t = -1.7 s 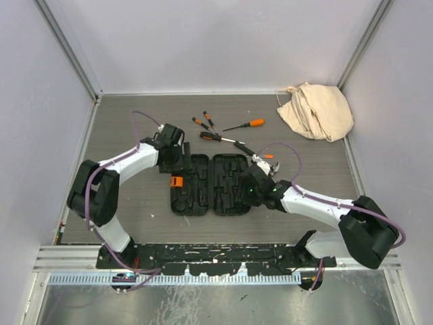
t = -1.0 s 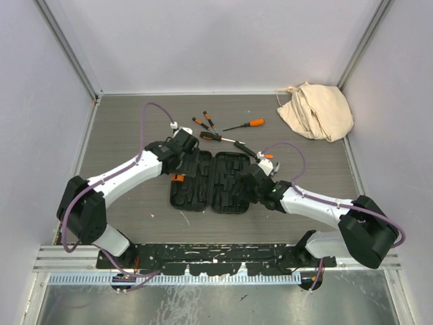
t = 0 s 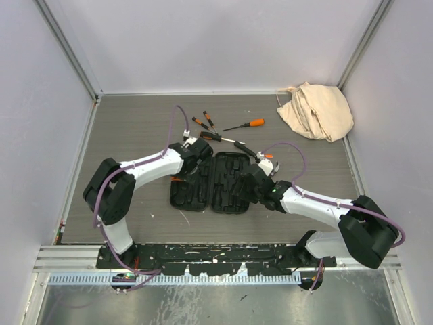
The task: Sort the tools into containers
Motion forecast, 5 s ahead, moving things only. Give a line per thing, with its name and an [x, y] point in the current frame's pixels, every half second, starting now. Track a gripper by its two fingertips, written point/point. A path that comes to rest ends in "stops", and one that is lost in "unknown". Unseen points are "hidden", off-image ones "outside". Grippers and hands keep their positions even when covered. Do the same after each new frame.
robot's left gripper: [163, 171]/[183, 178] [160, 168]/[178, 174] [149, 166]/[169, 170] [164, 171]/[185, 173] [179, 178]/[194, 180] [177, 179]/[188, 180] [175, 184]/[181, 184] [171, 187]/[177, 186] [173, 179]/[186, 176] [151, 158]/[174, 154] [126, 159]/[152, 153]
robot's right gripper: [232, 190]/[242, 194] [232, 190]/[242, 194] [232, 190]/[242, 194] [238, 174]/[249, 177] [258, 174]/[270, 178] [257, 178]/[268, 182] [255, 180]/[267, 183] [255, 180]/[267, 183] [256, 177]/[268, 180] [264, 169]/[277, 174] [263, 162]/[277, 164]

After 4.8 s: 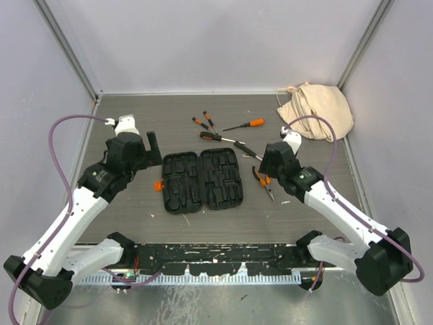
orange-handled pliers: [263, 181] [263, 181] [263, 181] [262, 178] [261, 177] [260, 177] [260, 177] [260, 177] [240, 173] [213, 171] hidden
robot's left gripper: [132, 156]/[158, 151] [127, 164]/[154, 159] [131, 165]/[157, 162] [133, 166]/[159, 162] [133, 166]/[159, 163] [134, 166]/[160, 163] [134, 167]/[159, 164] [134, 167]/[160, 164] [134, 167]/[160, 164] [127, 167]/[153, 163] [119, 172]/[146, 168]
robot's right gripper: [264, 164]/[277, 167] [269, 170]/[283, 172] [267, 183]/[281, 186] [262, 182]/[275, 185] [260, 181]/[274, 182] [256, 176]/[269, 177] [256, 179]/[268, 179] [257, 177]/[267, 176] [252, 165]/[262, 164] [208, 177]/[213, 169] [194, 189]/[189, 179]

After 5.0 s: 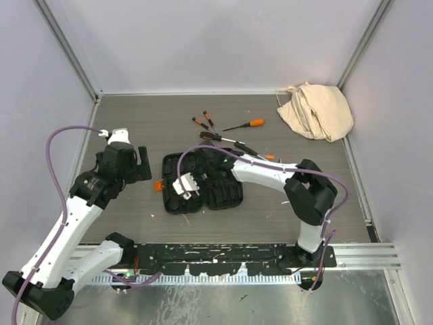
orange-handled pliers: hidden [185, 185] [184, 185] [184, 186] [184, 186] [184, 186] [184, 186] [184, 186] [181, 187] [175, 184] [171, 181]
robot's left gripper: [119, 172]/[146, 168] [118, 173]/[146, 169] [122, 173]/[149, 170] [153, 171]/[178, 171] [174, 178]/[193, 180] [180, 182]/[195, 184] [179, 182]/[194, 184] [183, 182]/[191, 184] [177, 178]/[186, 179] [168, 174]/[177, 174] [164, 176]/[176, 175]
robot's right gripper: [194, 190]/[188, 180] [193, 189]/[184, 182] [196, 192]/[184, 176] [208, 191]/[220, 176] [221, 198]/[234, 194] [221, 201]/[232, 199] [220, 203]/[231, 201] stops

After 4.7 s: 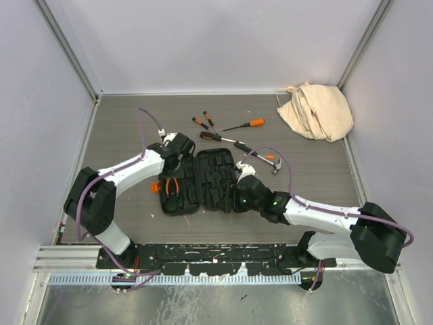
black plastic tool case: [199, 182] [198, 182] [198, 182] [198, 182] [198, 182] [201, 182] [211, 184] [213, 185] [216, 186] stops
orange-handled pliers: [172, 182] [171, 181] [170, 181] [170, 181] [171, 181] [174, 182] [187, 188] [188, 189] stops
robot's left gripper: [167, 175]/[175, 175] [163, 175]/[177, 174] [158, 171]/[171, 170] [154, 172]/[164, 170] [157, 173]/[160, 172] [159, 175]/[161, 175] [173, 183]/[175, 183] [168, 181]/[176, 179] [175, 171]/[181, 170] [178, 176]/[183, 175] [182, 172]/[185, 171]
robot's right gripper: [219, 205]/[231, 203] [218, 204]/[230, 203] [219, 202]/[231, 201] [217, 197]/[229, 196] [217, 197]/[229, 196] [220, 195]/[232, 193] [222, 190]/[236, 189] [208, 190]/[219, 187] [196, 193]/[203, 192] stops

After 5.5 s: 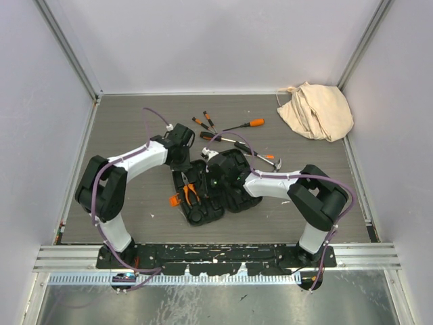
robot's left gripper: [185, 170]/[186, 170] [183, 170]/[185, 170] [177, 164]/[180, 163] [180, 171]/[182, 171] [181, 173]/[182, 173] [181, 173]/[182, 173] [177, 161]/[179, 161] [148, 165]/[151, 164] [148, 168]/[151, 167] stops
robot's right gripper: [198, 194]/[200, 194] [198, 195]/[200, 194] [198, 195]/[200, 194] [198, 195]/[200, 194] [198, 195]/[200, 195] [198, 195]/[200, 195] [196, 191]/[206, 189] [184, 191]/[198, 186] [187, 196]/[198, 191] stops

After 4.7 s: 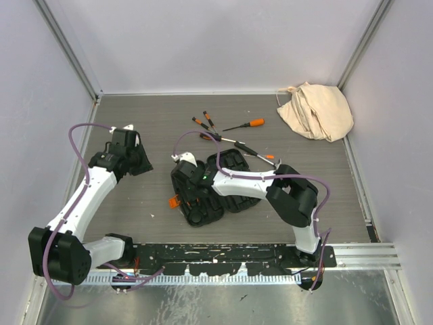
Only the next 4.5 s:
robot's left gripper: [149, 168]/[151, 167] [149, 169]/[152, 168] [154, 173]/[158, 171] [170, 188]/[174, 187] [171, 195]/[182, 193] [172, 192]/[184, 190] [174, 192]/[185, 190] [176, 192]/[183, 191] [175, 191]/[182, 190] [177, 187]/[185, 187]
robot's right gripper: [187, 196]/[197, 191] [188, 197]/[198, 192] [190, 186]/[201, 182] [198, 189]/[203, 188] [196, 196]/[201, 194] [195, 196]/[199, 195] [196, 196]/[199, 195] [196, 197]/[199, 196] [195, 196]/[198, 196] [194, 194]/[201, 192]

